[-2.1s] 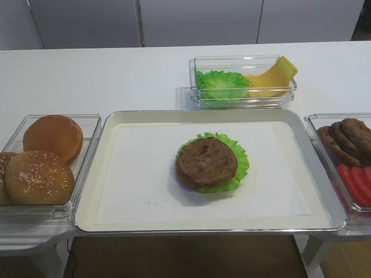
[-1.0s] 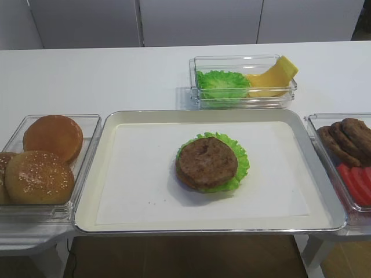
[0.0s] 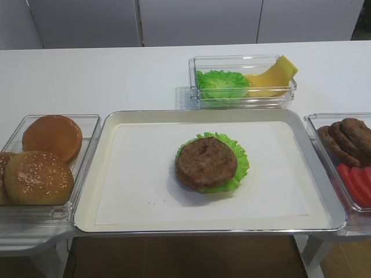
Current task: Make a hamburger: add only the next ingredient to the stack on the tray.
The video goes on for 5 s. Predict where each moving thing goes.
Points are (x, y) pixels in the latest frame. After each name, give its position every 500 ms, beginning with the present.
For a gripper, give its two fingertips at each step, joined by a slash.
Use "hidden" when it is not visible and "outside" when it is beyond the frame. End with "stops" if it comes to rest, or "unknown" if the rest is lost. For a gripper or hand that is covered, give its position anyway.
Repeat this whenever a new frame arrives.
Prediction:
sesame top bun: (2, 178) (2, 178) (2, 178) (3, 178) (3, 178) (2, 175) (1, 164) (14, 100) (75, 71) (154, 108) (184, 124)
sesame top bun: (39, 178) (39, 178) (39, 178) (41, 178) (42, 178) (43, 177) (47, 174) (48, 172) (44, 177) stops
plain bottom bun: (53, 140) (53, 140) (53, 140) (53, 140) (53, 140) (53, 142) (54, 151) stops
robot's left gripper: outside outside outside/(2, 160) outside/(9, 163) outside/(7, 164) outside/(5, 159) outside/(5, 143) outside (55, 63)/(62, 53) (157, 100)/(165, 91) (200, 128)/(209, 119)

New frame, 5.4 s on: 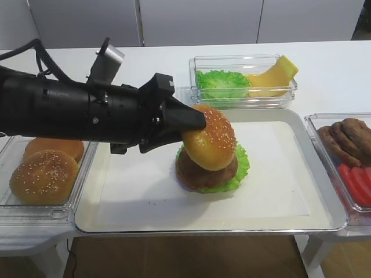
sesame top bun: (209, 137) (210, 147) (208, 141) (209, 140) (214, 147) (219, 146) (218, 145) (217, 145) (218, 153) (216, 152) (213, 152)
patty and lettuce stack: (212, 163) (212, 163) (212, 163) (212, 163) (217, 166) (219, 167) (219, 167) (219, 167) (219, 167) (217, 165) (218, 163)
robot's left gripper: (195, 131)/(203, 122) (197, 139)/(205, 131) (197, 133)/(206, 125) (196, 133)/(205, 125) (204, 144)/(212, 136) (206, 138)/(213, 130) (205, 138)/(213, 130) (205, 139)/(213, 131) (206, 148)/(213, 141) (202, 147)/(210, 140) (194, 149)/(210, 136)

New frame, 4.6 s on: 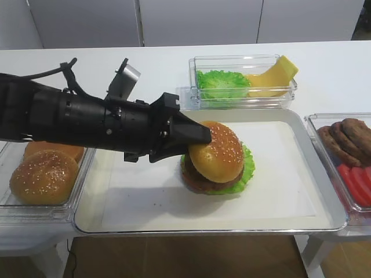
robot's left gripper: (202, 146)/(210, 139) (193, 150)/(211, 135) (186, 152)/(210, 132) (184, 152)/(209, 132) (189, 153)/(213, 132) (182, 152)/(207, 132) (157, 111)/(184, 95) (124, 61)/(155, 52) (86, 133)/(117, 135) outside outside

